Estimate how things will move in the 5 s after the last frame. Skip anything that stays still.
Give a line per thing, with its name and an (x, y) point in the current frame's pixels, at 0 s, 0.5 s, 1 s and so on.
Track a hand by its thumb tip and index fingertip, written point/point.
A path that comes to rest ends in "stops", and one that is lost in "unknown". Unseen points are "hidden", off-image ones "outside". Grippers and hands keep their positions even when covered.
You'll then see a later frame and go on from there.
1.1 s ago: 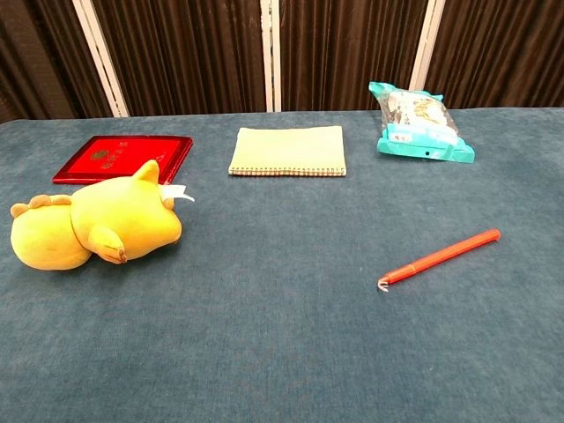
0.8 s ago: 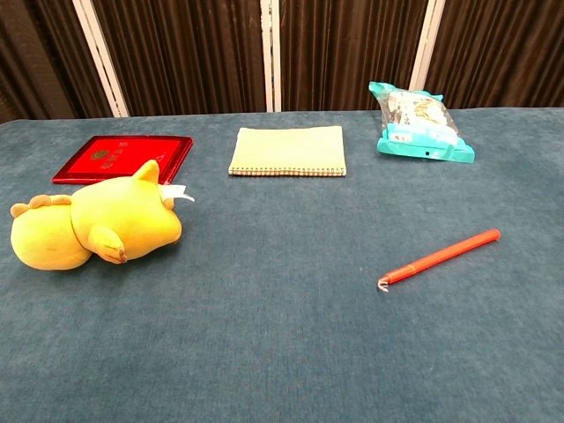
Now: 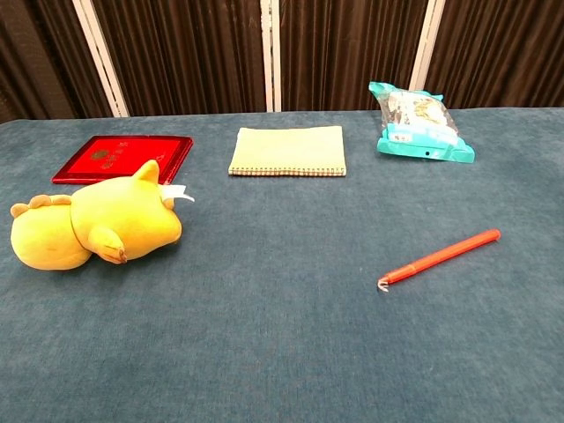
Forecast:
yellow plush toy: (99, 223) (99, 223) (99, 223) (115, 224) (107, 227) (103, 226) (100, 225) (97, 214) (99, 223) (103, 222) (93, 226)
left five-fingered robot hand: outside outside (65, 198)/(110, 161) (110, 217)/(151, 177) (141, 207)/(185, 167) (110, 201)/(151, 160) (88, 217)/(120, 176) (50, 210)/(93, 168) (78, 219)/(120, 178) (131, 203)/(174, 163) (30, 185)/(90, 135)

